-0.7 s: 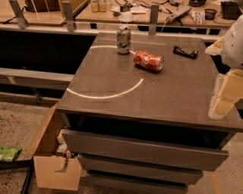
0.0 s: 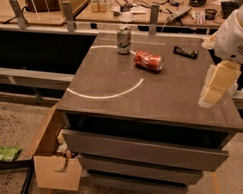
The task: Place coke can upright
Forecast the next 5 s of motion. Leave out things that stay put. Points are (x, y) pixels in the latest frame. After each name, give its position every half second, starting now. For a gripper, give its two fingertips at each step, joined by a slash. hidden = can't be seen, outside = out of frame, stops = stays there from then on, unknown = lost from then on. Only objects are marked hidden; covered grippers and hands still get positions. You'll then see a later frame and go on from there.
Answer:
red coke can: (148, 61) (148, 61) (148, 61) (148, 61) (148, 61) (148, 61) (148, 61) (148, 60) (158, 51) (172, 41) (171, 45)
robot gripper: (205, 104)/(204, 45) (187, 90)/(189, 42) (169, 76)/(174, 40) (152, 67)/(159, 40) (140, 70)/(148, 45) (139, 72)/(145, 49) (139, 70)/(144, 53) (139, 68)/(143, 55) (148, 58)/(151, 45) (158, 47)/(161, 32) (158, 48)/(160, 34)

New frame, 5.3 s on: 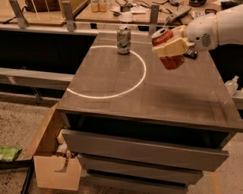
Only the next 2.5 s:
red coke can: (168, 48) (156, 54) (151, 59) (149, 63) (147, 68) (150, 72)
robot gripper: (154, 51)/(157, 36) (145, 56)/(148, 42) (141, 61)/(144, 47) (139, 65)/(143, 52) (137, 69)/(141, 56) (140, 81)/(145, 56)

